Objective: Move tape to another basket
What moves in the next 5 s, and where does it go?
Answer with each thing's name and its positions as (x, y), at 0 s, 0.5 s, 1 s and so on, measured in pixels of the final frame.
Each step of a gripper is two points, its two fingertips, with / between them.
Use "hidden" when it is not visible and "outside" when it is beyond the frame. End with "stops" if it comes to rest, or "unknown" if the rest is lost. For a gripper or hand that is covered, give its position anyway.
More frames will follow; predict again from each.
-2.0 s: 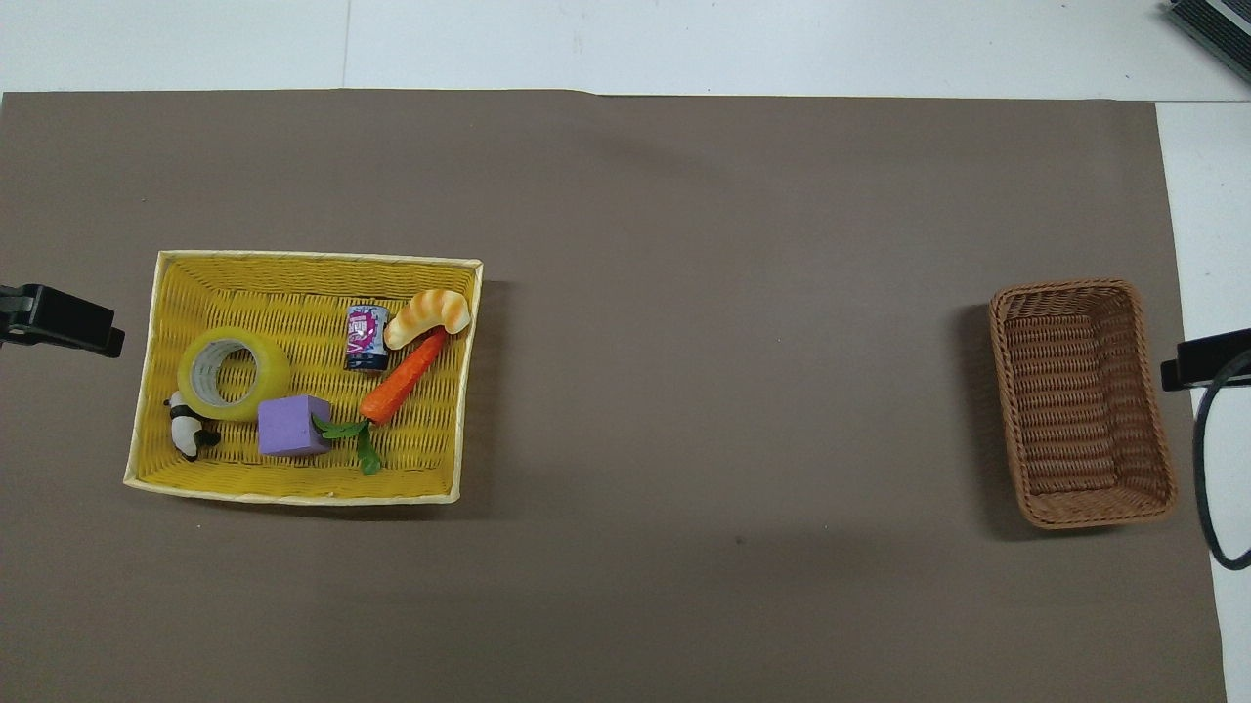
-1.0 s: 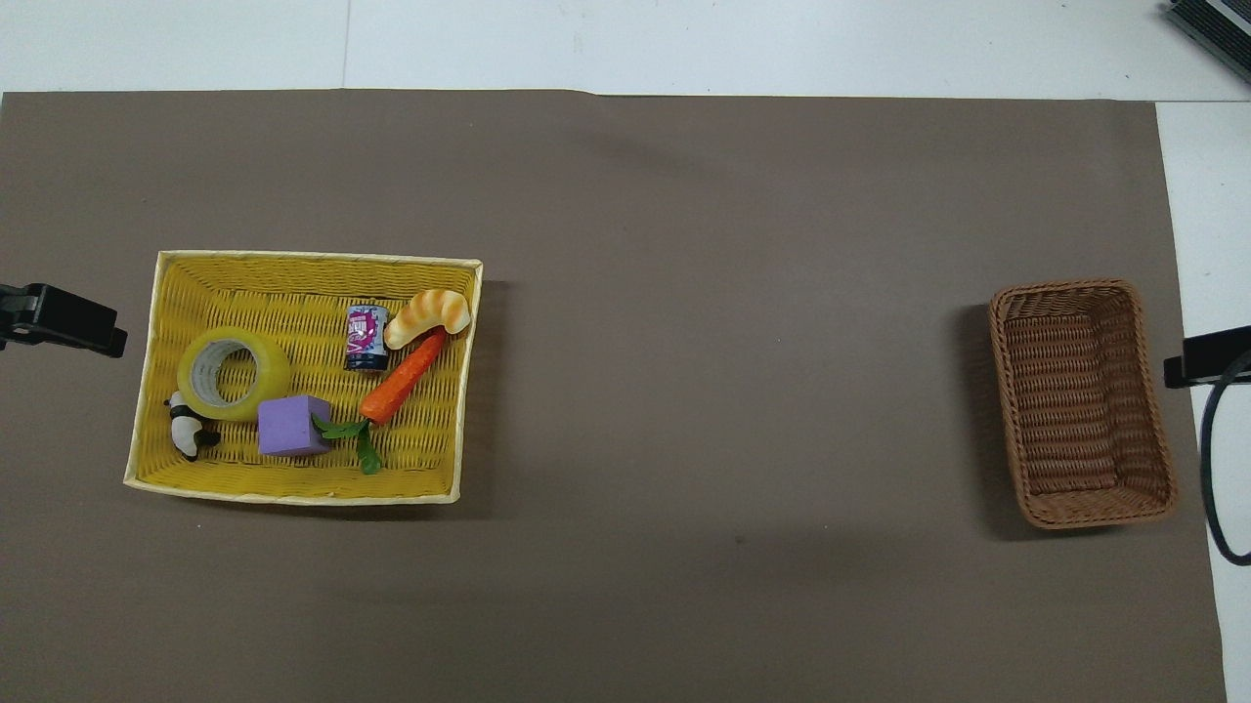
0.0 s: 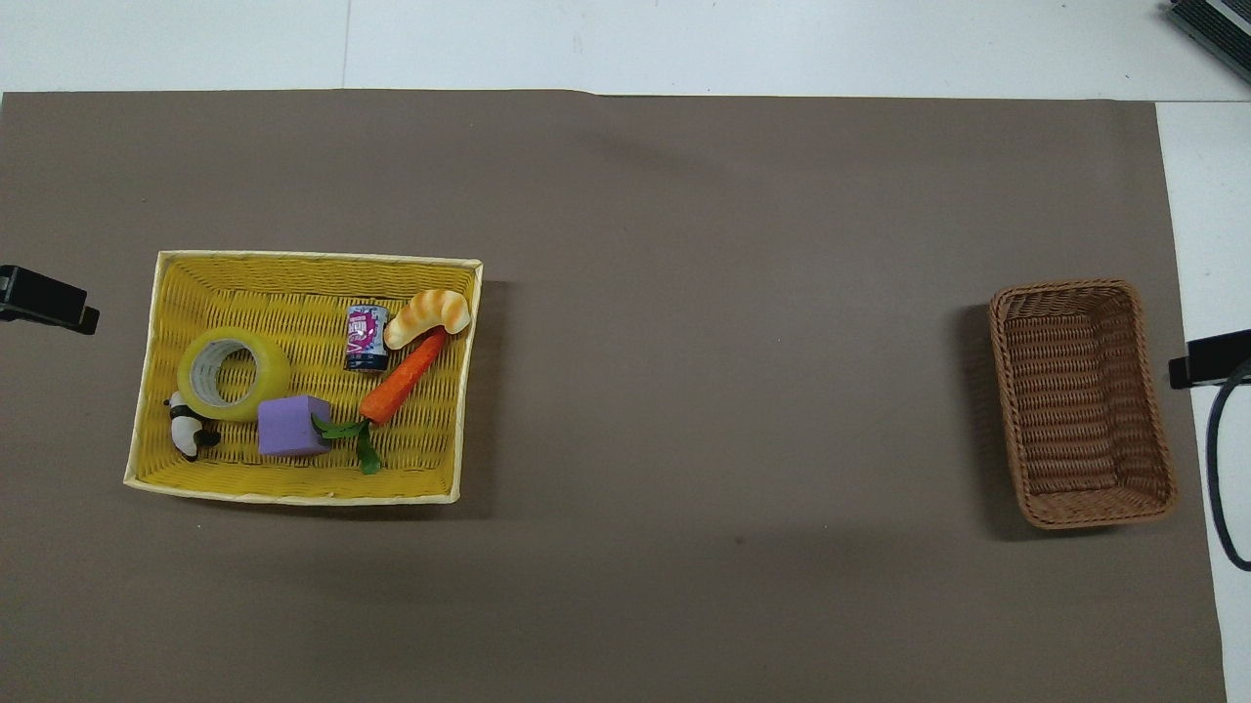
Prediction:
yellow tape roll: (235, 373) (235, 373) (235, 373) (235, 373) (235, 373) (238, 377) (205, 356) (161, 315) (205, 289) (386, 312) (542, 345)
robot's left gripper: (80, 319)/outside (121, 333)/(36, 309) (202, 356)/(131, 333) (219, 361)/(169, 344) (224, 370)/(187, 358) (219, 370)/(205, 366) (186, 352)/(171, 348) (132, 314)/(113, 311) (176, 296)/(154, 297) (358, 321)/(337, 324) (515, 353)/(495, 357)
robot's right gripper: outside/(1182, 373) outside/(1183, 373) outside/(1183, 373) outside/(1183, 373) outside/(1183, 373) outside/(1183, 373) outside/(1185, 373) outside/(1144, 375) (1076, 347)/(982, 330) (912, 345)/(826, 302) (838, 353)/(761, 301)

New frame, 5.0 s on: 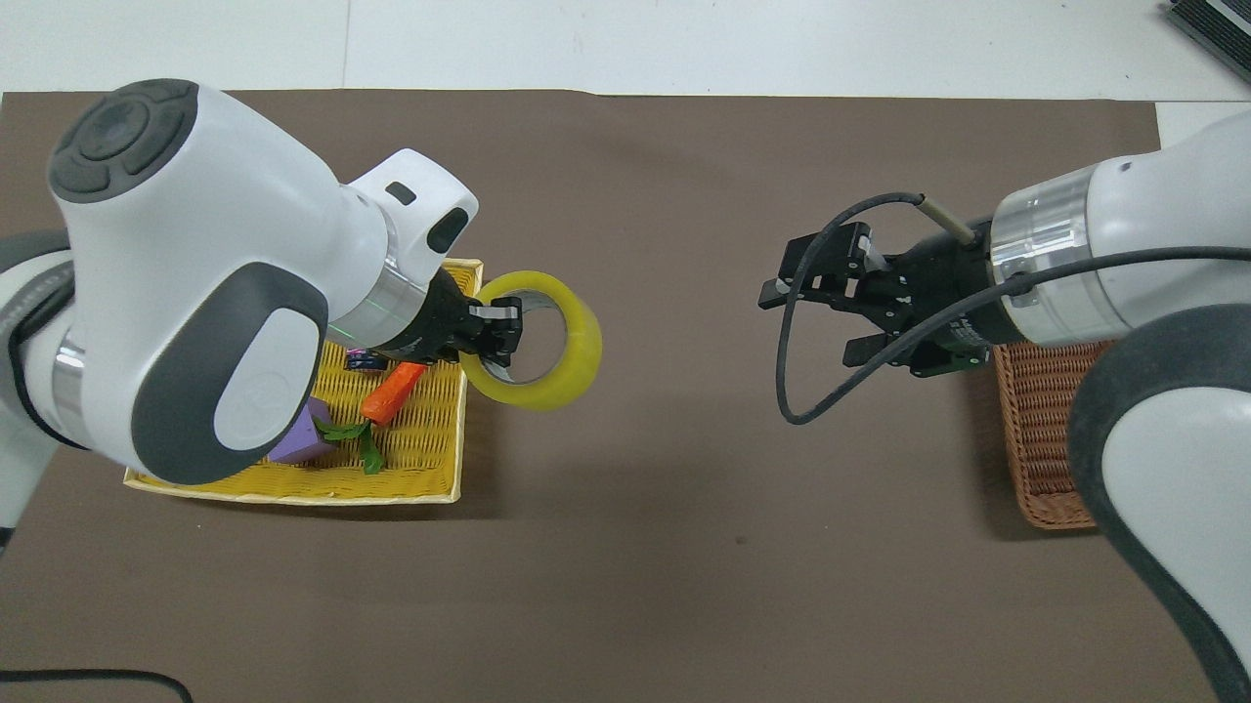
yellow tape roll: (530, 342) (654, 375) (730, 412) (776, 403) (791, 408) (798, 410) (805, 406) (825, 397) (962, 360) (1087, 365) (1087, 381)
robot's left gripper: (501, 350)/(480, 354) (622, 383)/(602, 386) (698, 416)/(678, 418) (743, 403)/(722, 405) (757, 408)/(736, 410) (764, 411)/(742, 413) (757, 373)/(688, 387) (615, 337)/(534, 360) (406, 310)/(329, 327) (232, 303)/(141, 304) (130, 334)/(15, 325)
robot's right gripper: (844, 351)/(767, 298) (808, 365)/(733, 317) (817, 392)/(743, 359) (842, 424)/(769, 395) (853, 427)/(786, 402) (811, 426)/(792, 419) (816, 422)/(804, 417) (821, 411)/(821, 411) (976, 368)/(976, 368) (1091, 369)/(1091, 369) (1094, 385)/(1094, 385)

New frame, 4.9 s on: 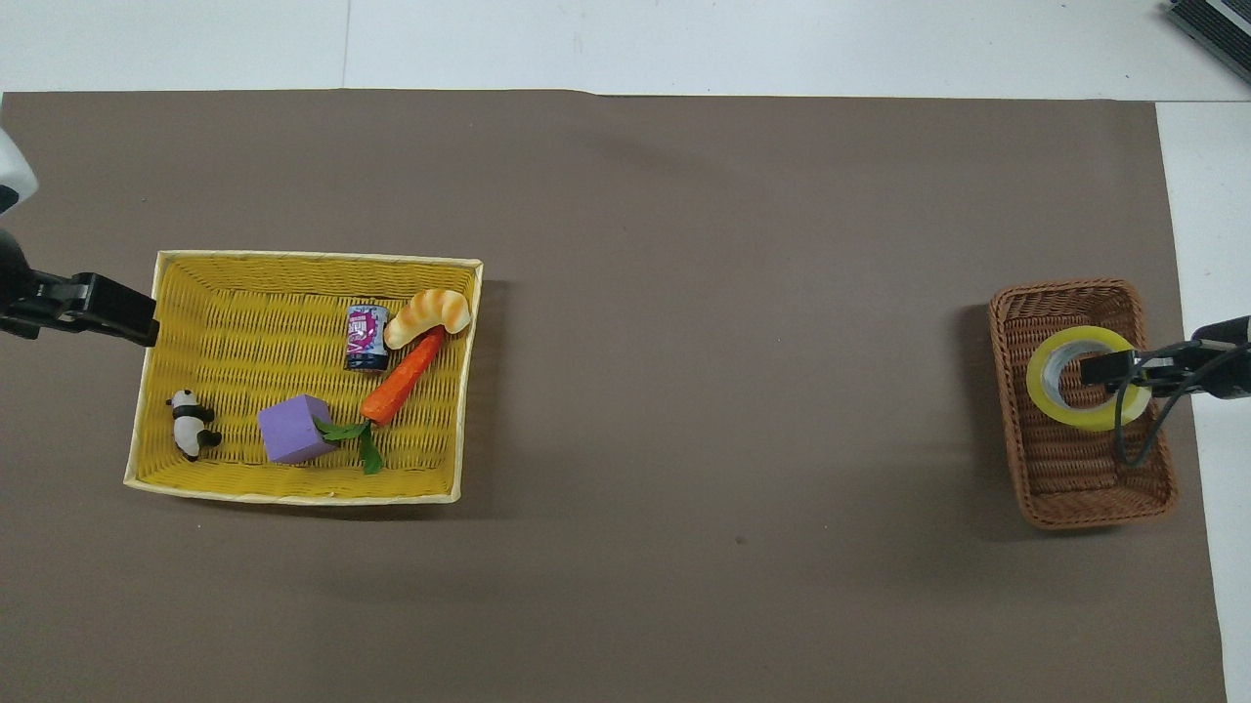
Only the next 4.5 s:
yellow tape roll: (1089, 379) (1071, 398) (1081, 404) (1083, 406) (1093, 414) stops
robot's left gripper: (138, 332)/(25, 325) (114, 334)/outside (112, 334)/outside (113, 334)/outside (111, 334)/outside (103, 335)/outside (95, 342)/outside stops
robot's right gripper: (1095, 384)/(1095, 384) (1079, 401)/(1079, 401) (1103, 408)/(1069, 404) (1141, 367)/(1082, 363) (1136, 329)/(1067, 323) (1137, 335)/(1043, 326) outside/(1180, 341) outside/(1193, 367) outside/(1236, 376) outside/(1220, 353)

